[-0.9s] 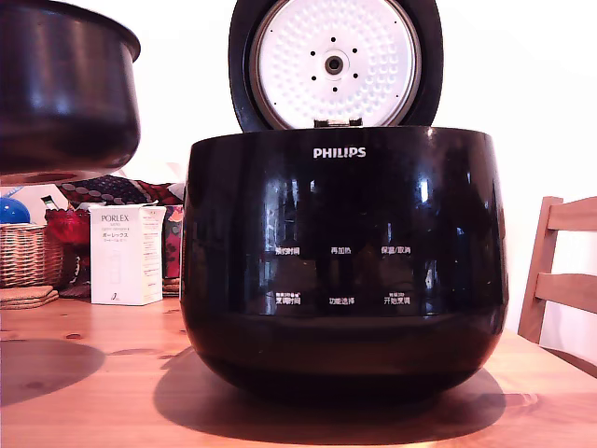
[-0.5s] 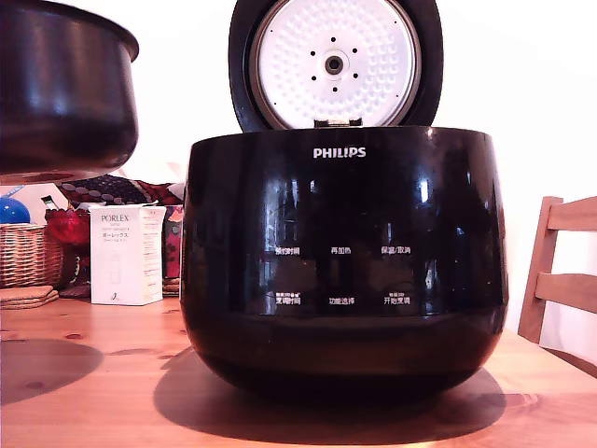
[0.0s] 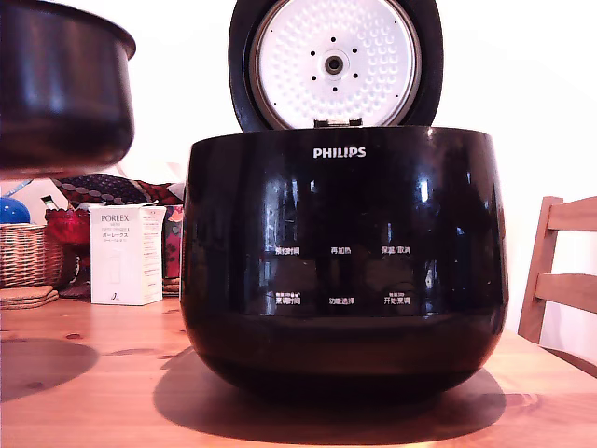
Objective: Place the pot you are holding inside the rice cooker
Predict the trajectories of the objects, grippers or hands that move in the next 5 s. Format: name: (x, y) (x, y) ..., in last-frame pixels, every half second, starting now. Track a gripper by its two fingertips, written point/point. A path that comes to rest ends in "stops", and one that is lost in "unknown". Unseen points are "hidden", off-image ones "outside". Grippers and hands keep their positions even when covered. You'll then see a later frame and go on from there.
black inner pot: (27, 90) (86, 28) (153, 34) (229, 31) (306, 45) (327, 79) (333, 96) (339, 119) (338, 126) (340, 165) (339, 180)
black robot gripper: outside outside outside outside outside (290, 45)/(298, 45) (275, 70)/(285, 69) (264, 99)/(275, 97) (264, 108)/(275, 106) (268, 141)/(280, 139) (271, 135)/(289, 133)

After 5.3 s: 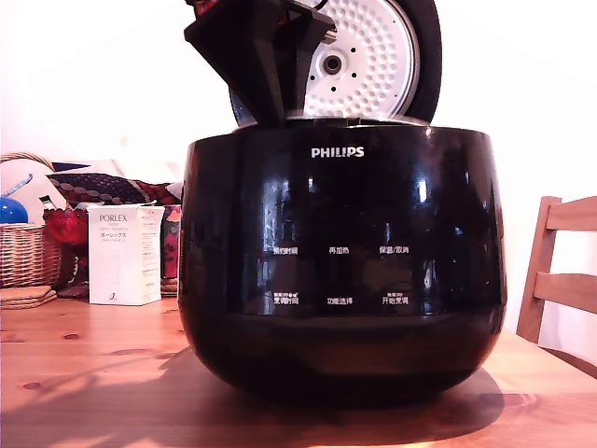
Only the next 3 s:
black robot gripper: (273, 131)/(294, 129) (271, 130)/(293, 128) (269, 100)/(290, 101) (269, 89)/(280, 88) outside outside outside

